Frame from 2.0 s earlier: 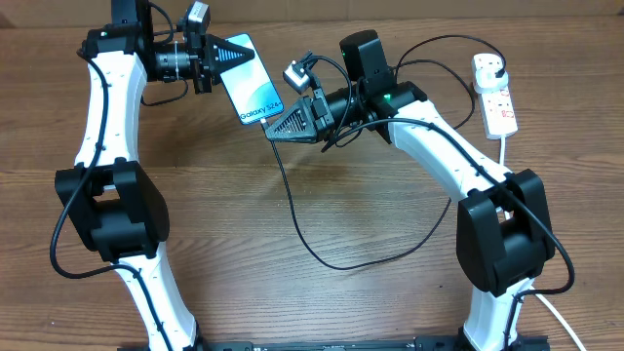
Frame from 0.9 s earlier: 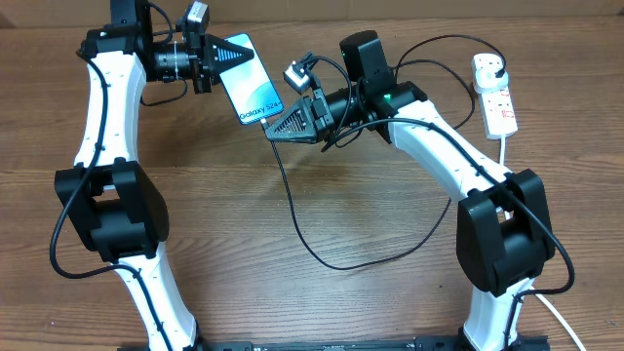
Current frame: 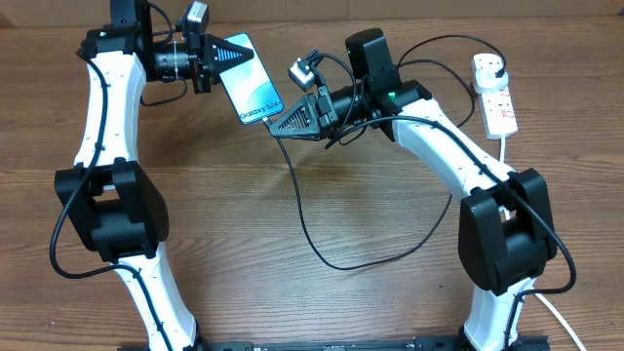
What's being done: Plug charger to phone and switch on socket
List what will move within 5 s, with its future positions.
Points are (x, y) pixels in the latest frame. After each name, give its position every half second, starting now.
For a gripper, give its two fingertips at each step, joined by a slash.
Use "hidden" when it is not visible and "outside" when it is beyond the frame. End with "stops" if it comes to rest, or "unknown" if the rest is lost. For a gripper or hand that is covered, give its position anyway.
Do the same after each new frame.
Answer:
Galaxy phone with blue screen: (251, 79) (249, 79) (249, 80) (250, 81) (251, 82) (252, 84) (253, 88) (250, 105) (246, 121) (248, 137) (251, 151)
black charger cable plug: (269, 126) (269, 126) (269, 126) (269, 126) (269, 128) (270, 130) (269, 135) (261, 154) (253, 172) (254, 185) (256, 196)
robot's left gripper: (251, 56)/(251, 56) (251, 58)/(251, 58) (251, 58)/(251, 58) (252, 61)/(252, 61) (257, 62)/(257, 62) (257, 62)/(257, 62) (260, 64)/(260, 64) (262, 68)/(262, 68) (255, 102)/(255, 102) (257, 126)/(258, 126) (258, 135)/(258, 135)
robot's right gripper: (275, 133)/(275, 133) (275, 133)/(275, 133) (274, 132)/(274, 132) (274, 132)/(274, 132) (274, 131)/(274, 131) (273, 131)/(273, 132) (277, 121)/(279, 125) (292, 108)/(297, 115) (306, 118)/(316, 127) (312, 126)/(325, 133) (313, 126)/(327, 134)

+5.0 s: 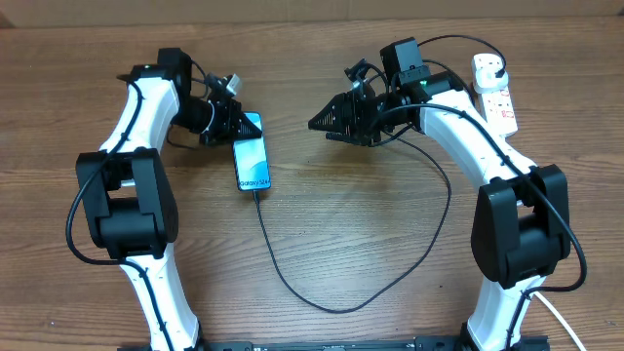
Galaxy phone with blue screen: (251, 151) (252, 154) (252, 157) (257, 164) stops
black charger cable plug: (256, 196) (259, 197) (259, 200) (264, 205) stops
robot's left gripper: (258, 135)/(258, 135) (257, 138)/(258, 138) (255, 139)/(255, 139) (262, 148)/(262, 148) (260, 148)/(261, 147) (256, 149)/(261, 147) (253, 152)/(261, 149) (250, 154)/(262, 148) (243, 155)/(261, 149) (238, 155)/(257, 149) (231, 156)/(251, 150)

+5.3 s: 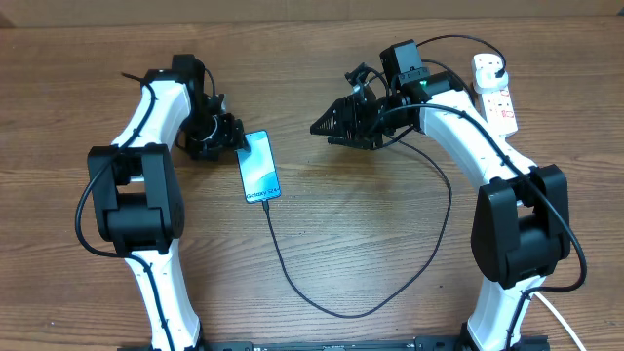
robot's left gripper: (217, 158)/(243, 151) (187, 101)/(218, 94) (146, 63)/(202, 54) stops
robot's right gripper: (315, 132)/(329, 139) (346, 123)/(365, 129) (485, 85)/(508, 102) (531, 75)/(558, 93) (521, 87)/(546, 103) (520, 85)/(545, 100) (513, 91)/(537, 106) (509, 89)/(533, 104) stops

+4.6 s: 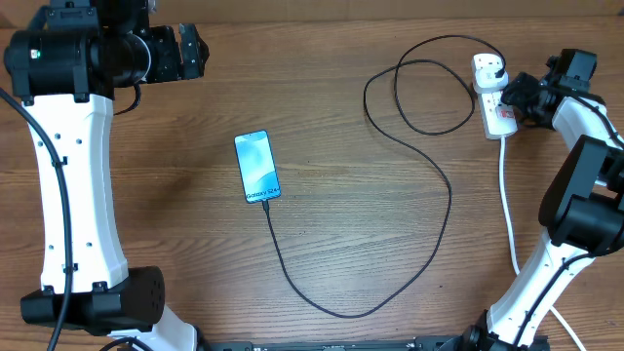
robot's right gripper: (507, 89)/(530, 104) (506, 90)/(529, 105) (504, 93)/(527, 108) (503, 95)/(526, 111) (512, 92)/(539, 108) (525, 58)/(570, 75) (521, 140)/(587, 159) (507, 135)/(574, 147) (499, 127)/(566, 130) (469, 172)/(526, 169) (448, 194)/(498, 190)

